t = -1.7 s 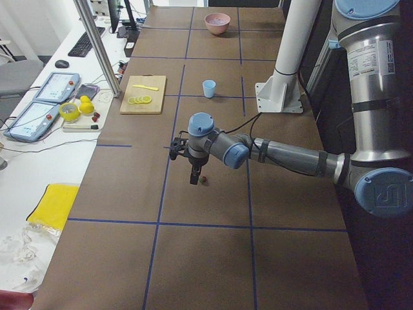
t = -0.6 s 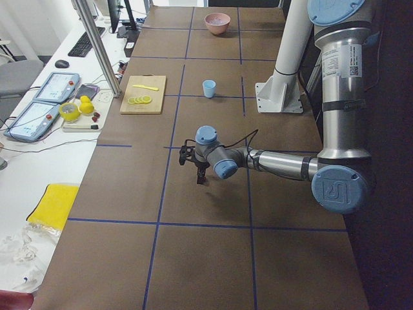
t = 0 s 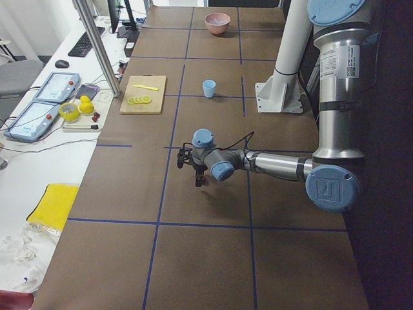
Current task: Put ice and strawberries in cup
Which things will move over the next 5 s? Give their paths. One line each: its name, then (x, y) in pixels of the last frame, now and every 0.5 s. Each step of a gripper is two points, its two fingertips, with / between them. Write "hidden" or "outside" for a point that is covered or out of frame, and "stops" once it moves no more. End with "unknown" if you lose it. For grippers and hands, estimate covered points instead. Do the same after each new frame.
robot's left gripper: (199, 185)/(201, 169) (200, 187)/(202, 171) (200, 187)/(202, 171) (201, 187)/(202, 172) (201, 187)/(203, 174) (203, 181)/(203, 176) (205, 167)/(205, 161) (204, 144)/(205, 138) (200, 114)/(201, 109) (205, 92)/(205, 88) (209, 82)/(208, 79)

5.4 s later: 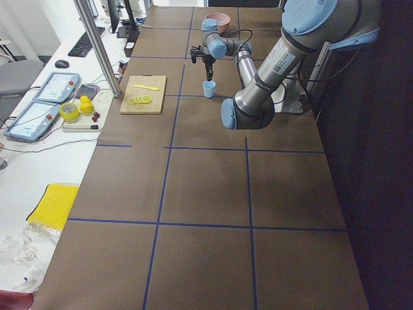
robot's left gripper: (209, 81)/(208, 78) (209, 83)/(208, 78) (210, 84)/(208, 74) (201, 99)/(203, 88) (180, 131)/(187, 118) (167, 170)/(176, 153) (169, 212)/(178, 191) (180, 223)/(185, 200) (181, 225)/(186, 201) (184, 229)/(189, 206) (186, 230)/(191, 206)

